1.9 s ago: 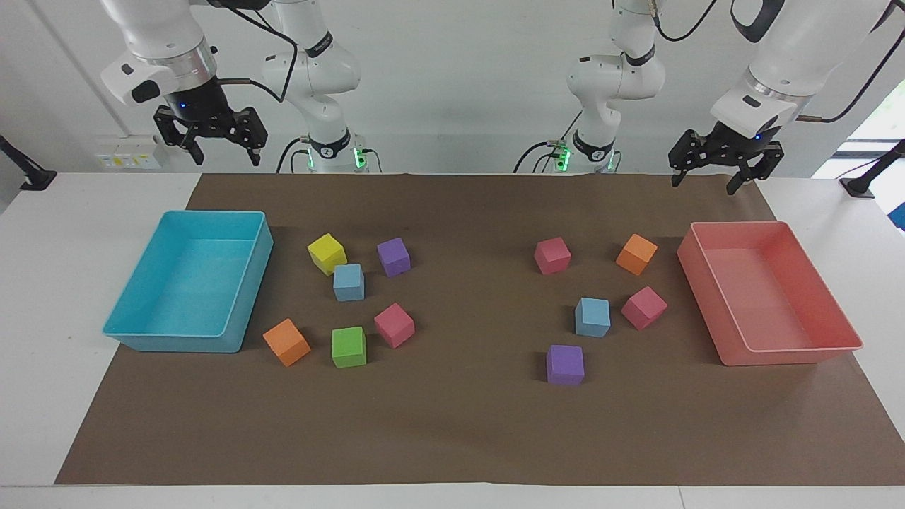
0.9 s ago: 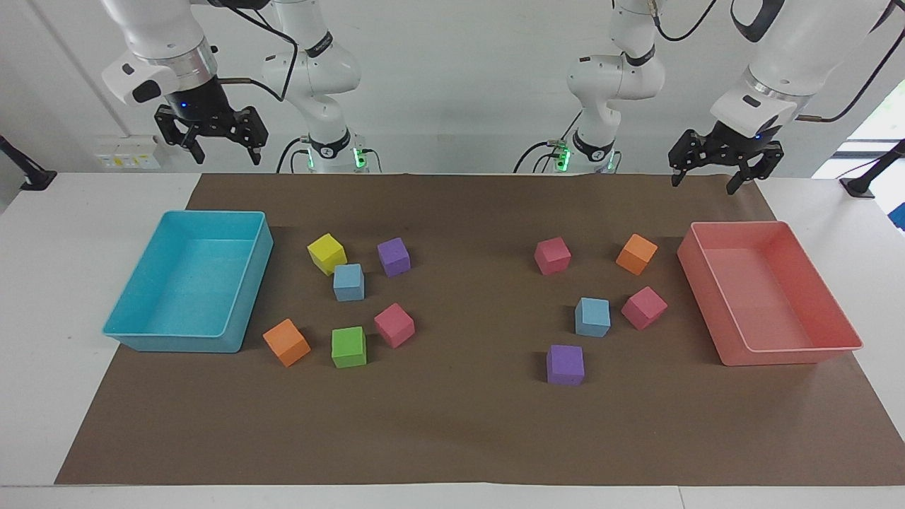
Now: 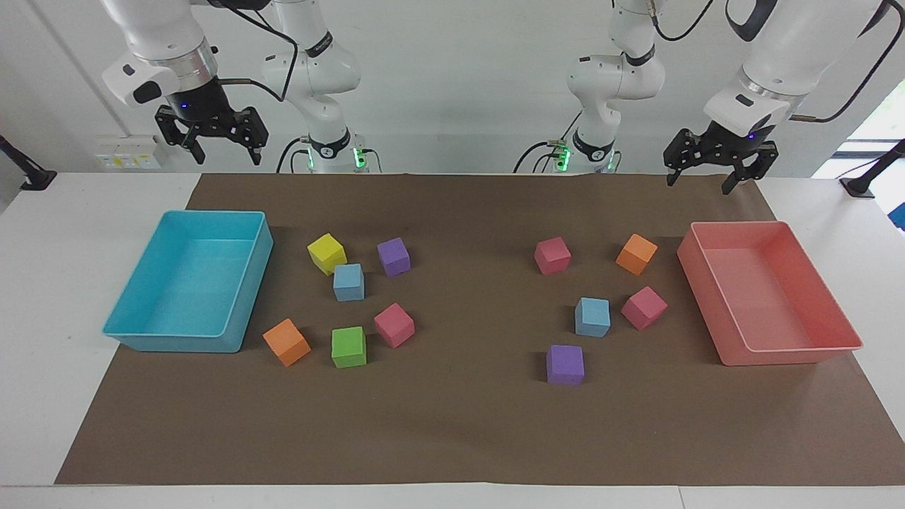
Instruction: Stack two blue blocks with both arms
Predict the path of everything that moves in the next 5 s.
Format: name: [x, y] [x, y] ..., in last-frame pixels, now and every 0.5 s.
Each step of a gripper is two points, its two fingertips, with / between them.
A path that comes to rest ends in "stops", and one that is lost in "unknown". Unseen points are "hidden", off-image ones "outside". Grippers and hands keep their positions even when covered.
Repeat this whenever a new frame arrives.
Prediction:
robot's right gripper: [203, 160]/[255, 161] [203, 160]/[255, 161] [203, 160]/[255, 161] [203, 160]/[255, 161] [204, 159]/[256, 160] [214, 167]/[266, 167] [241, 195]/[292, 193] [277, 236]/[324, 234] [307, 268]/[350, 267] [321, 279]/[361, 277] [326, 283]/[364, 282]

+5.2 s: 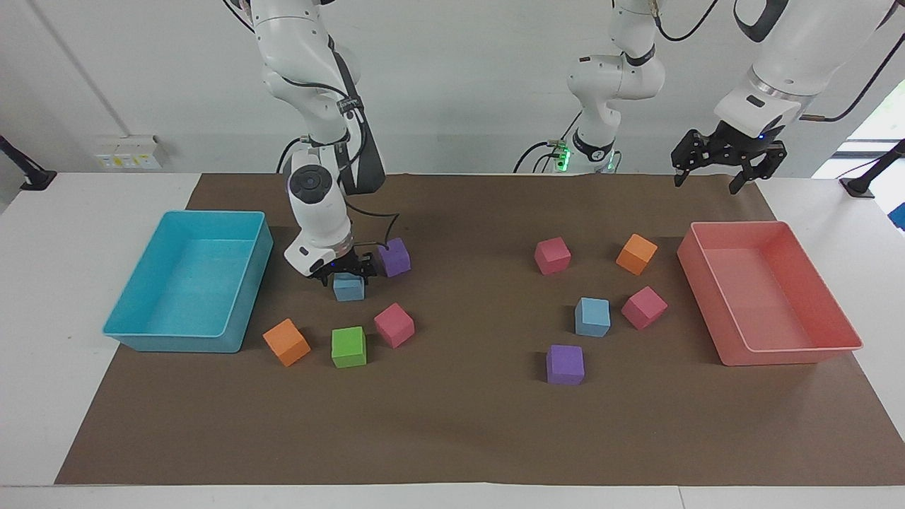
blue block: [349, 281] [349, 281] [348, 283] [348, 283] [344, 273] [349, 255] [387, 249] [443, 258] [475, 274] [482, 283] [480, 284]
robot's right gripper: [327, 284]/[364, 283] [327, 283]/[364, 282] [332, 284]/[361, 283] [338, 285]/[361, 284] [334, 272]/[358, 271] [335, 247]/[361, 246] [374, 247]/[400, 247] [426, 256]/[451, 257] [465, 276]/[489, 278] [471, 286]/[494, 286] [465, 287]/[487, 286]

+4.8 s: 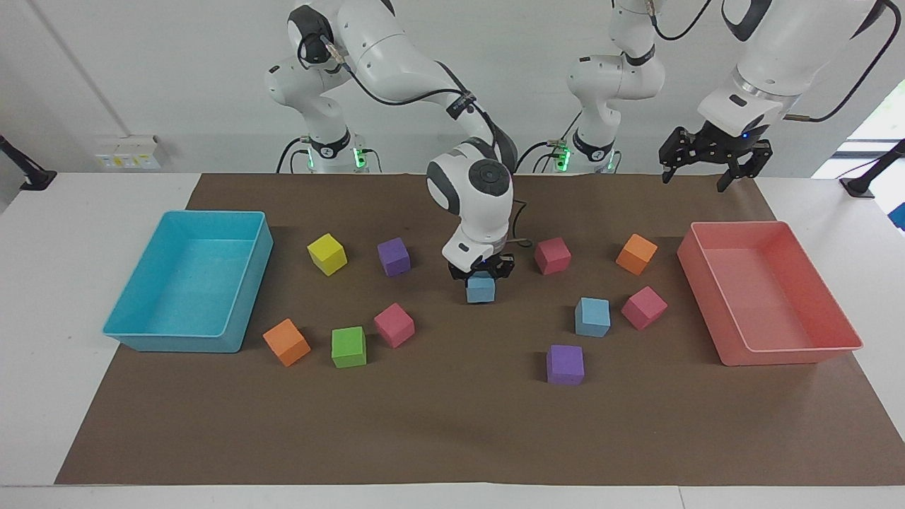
robot's left gripper: [667, 180]/[718, 187] [671, 180]/[721, 186] [672, 181]/[722, 187] [673, 184]/[724, 190] [672, 193]/[723, 199] [650, 232]/[699, 239] [624, 260]/[670, 268] [593, 293]/[635, 299] [582, 308]/[623, 313] [580, 315]/[620, 319] [573, 316]/[611, 319]
robot's right gripper: [466, 286]/[489, 286] [464, 286]/[487, 286] [463, 286]/[485, 285] [460, 286]/[489, 285] [460, 280]/[498, 278] [427, 266]/[470, 265] [387, 262]/[431, 259] [396, 264]/[434, 257] [409, 272]/[443, 265] [432, 283]/[443, 280] [442, 283]/[442, 283]

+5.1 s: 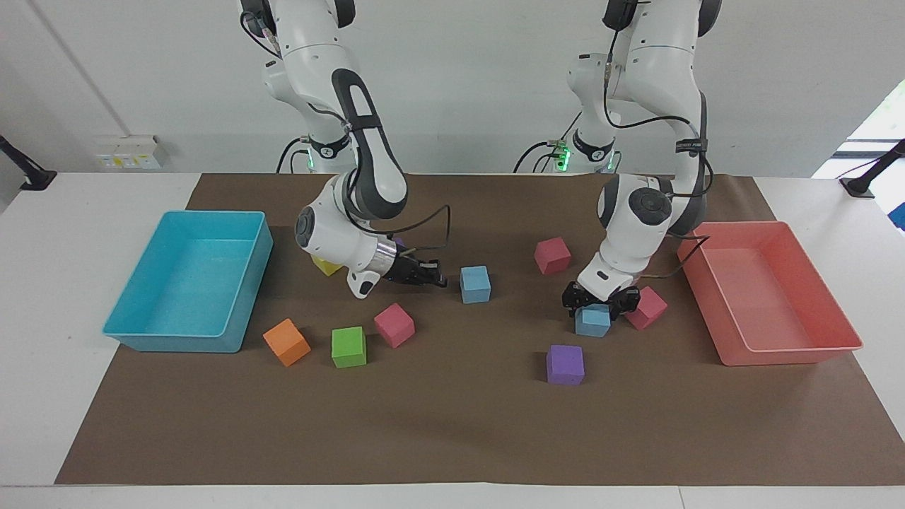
blue block: [593, 317] [593, 317] [591, 317] [588, 304] [536, 283] [510, 273] [489, 271] [484, 273] stops
robot's left gripper: [572, 315]/[610, 318] [572, 316]/[604, 318] [577, 318]/[600, 319] [568, 301]/[593, 302] [521, 283]/[545, 282] [496, 274]/[520, 271] [474, 274]/[498, 270] [471, 275]/[494, 272] stops

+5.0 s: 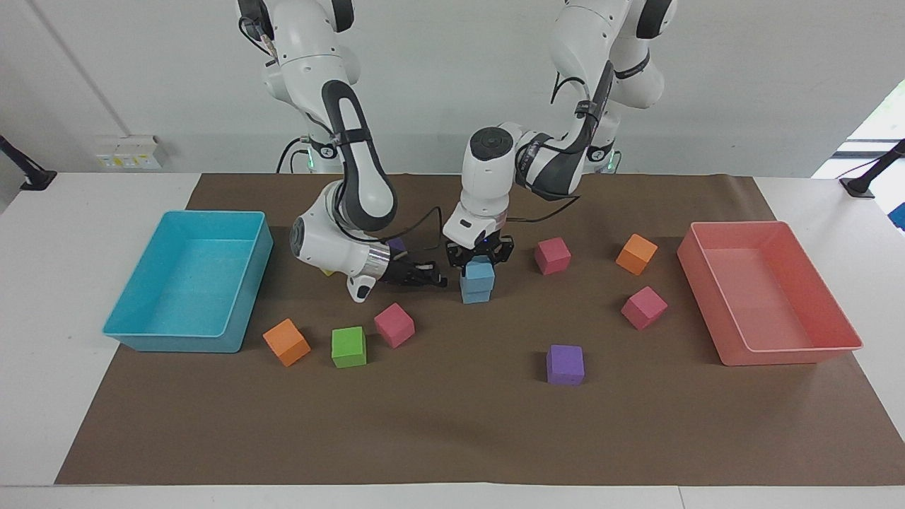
robot's left gripper: [464, 275]/[487, 272] [462, 274]/[485, 271] [462, 273]/[486, 271] [461, 272]/[485, 270] [462, 272]/[485, 270] [462, 272]/[485, 270] [456, 271]/[493, 267] [458, 269]/[496, 266] [477, 251]/[517, 247] [555, 247]/[598, 245] [642, 223]/[690, 223]

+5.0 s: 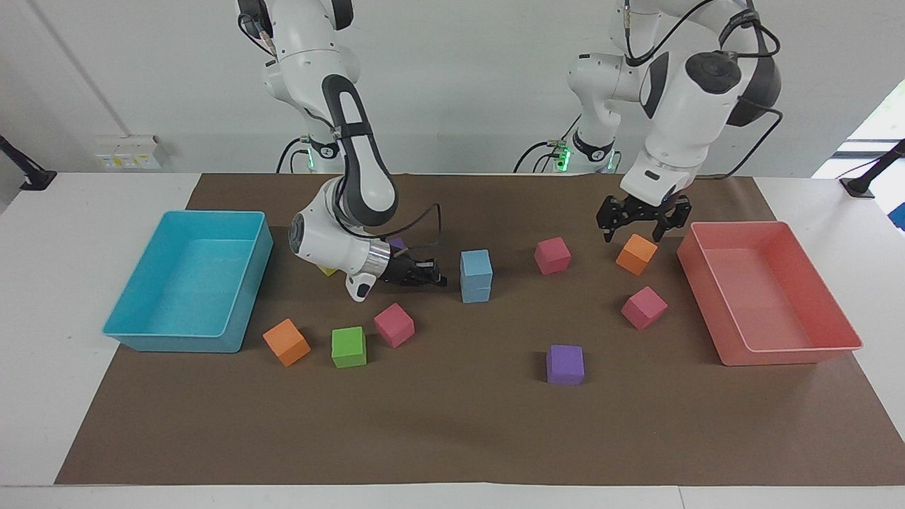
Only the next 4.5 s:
robot's left gripper: [641, 223]/[688, 224] [689, 181]/[739, 185] [682, 186]/[732, 192] [675, 183]/[724, 189] [675, 174]/[725, 180] [679, 177]/[729, 183] stops
robot's right gripper: [440, 284]/[440, 284] [416, 285]/[423, 282] [375, 289]/[406, 280] [335, 281]/[376, 272] [291, 269]/[337, 262] [237, 244]/[285, 242] [201, 214]/[252, 216] [193, 184]/[245, 185] [207, 169]/[260, 169] [205, 169]/[258, 169]

